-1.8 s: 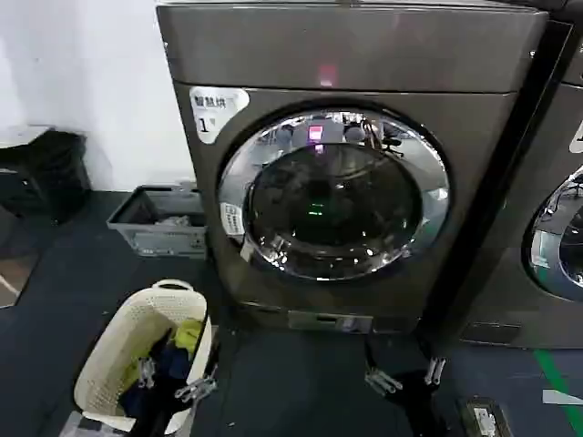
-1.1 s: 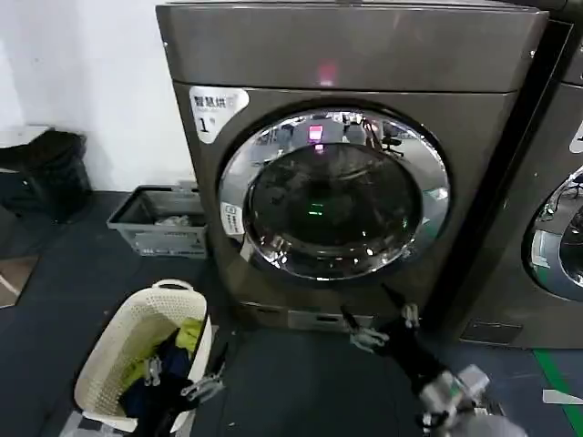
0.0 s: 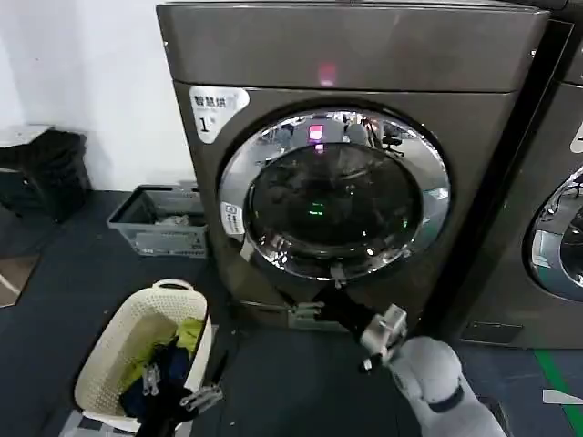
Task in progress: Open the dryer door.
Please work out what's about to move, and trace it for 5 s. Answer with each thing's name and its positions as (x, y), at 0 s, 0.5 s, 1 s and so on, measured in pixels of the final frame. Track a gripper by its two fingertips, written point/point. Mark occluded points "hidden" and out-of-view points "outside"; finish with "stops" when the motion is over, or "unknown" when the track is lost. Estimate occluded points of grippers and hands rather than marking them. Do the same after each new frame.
round chrome and glass dryer door: (333, 195) (333, 195) (333, 195) (333, 195) (333, 195) (333, 195) (333, 195) (333, 195) (332, 199) (332, 208) (335, 221)
left gripper: (178, 336)/(228, 350) (179, 337)/(228, 351) (179, 338)/(228, 352) (179, 339)/(229, 353) (180, 340)/(230, 354) (180, 341)/(230, 354) (180, 341)/(230, 354) (180, 341)/(230, 354) (168, 339)/(220, 351) (136, 327)/(187, 336) (130, 304)/(180, 314)
right gripper: (273, 287)/(311, 257) (258, 274)/(293, 243) (248, 268)/(281, 238) (239, 263)/(269, 232) (232, 256)/(261, 226) (225, 250)/(255, 223) (219, 248)/(249, 223) (213, 247)/(244, 223) (207, 263)/(240, 234) (201, 280)/(237, 244) (220, 320)/(248, 271)

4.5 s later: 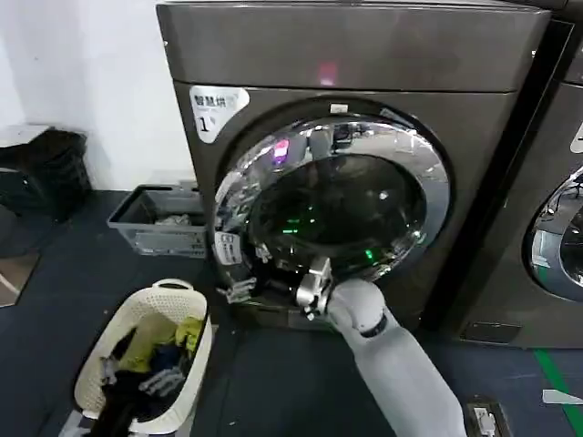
round chrome and glass dryer door: (332, 208) (335, 221) (338, 235) (342, 248) (346, 257) (347, 259) (354, 267) (377, 282) (408, 298) (458, 305) (505, 307)
left gripper: (136, 327)/(187, 336) (130, 304)/(180, 314) (125, 282)/(173, 292) (127, 260)/(174, 270) (163, 241)/(206, 256) (214, 242)/(252, 265) (251, 254)/(288, 284) (286, 274)/(321, 313) (328, 297)/(359, 347) (379, 306)/(409, 360) (426, 309)/(456, 365)
right gripper: (201, 280)/(237, 244) (220, 320)/(248, 271) (238, 359)/(259, 298) (259, 394)/(273, 323) (297, 407)/(302, 337) (347, 381)/(359, 322) (413, 342)/(431, 296) outside outside outside outside

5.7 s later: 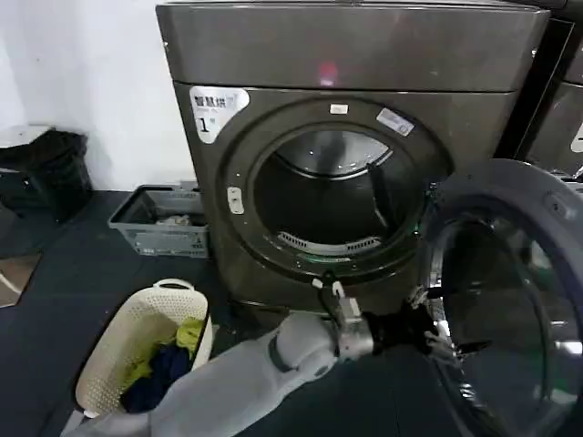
round chrome and glass dryer door: (523, 302) (533, 297) (540, 287) (547, 278) (552, 269) (554, 264) (556, 259) stops
left gripper: (460, 289)/(492, 342) (471, 277)/(504, 326) (484, 273)/(519, 321) (496, 269)/(534, 316) (503, 265)/(539, 311) (491, 261)/(527, 305) (479, 257)/(516, 299) (516, 261)/(562, 310) (478, 262)/(516, 315) (409, 274)/(437, 331) (324, 292)/(343, 345)

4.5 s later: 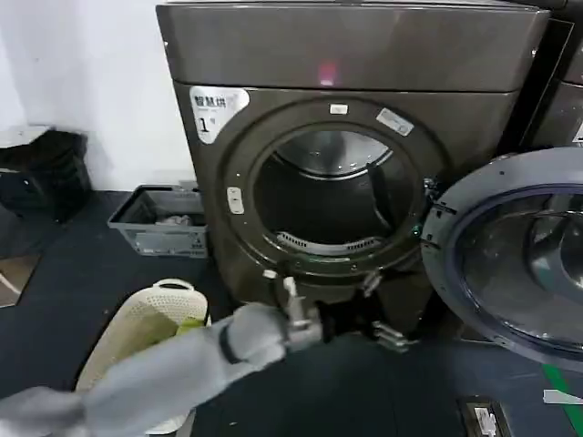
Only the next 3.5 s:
left gripper: (409, 274)/(437, 331) (324, 292)/(343, 345) (238, 310)/(248, 360) (176, 324)/(185, 372) (144, 326)/(148, 372) (123, 330)/(128, 373) (119, 331)/(125, 374) (119, 331)/(124, 374)

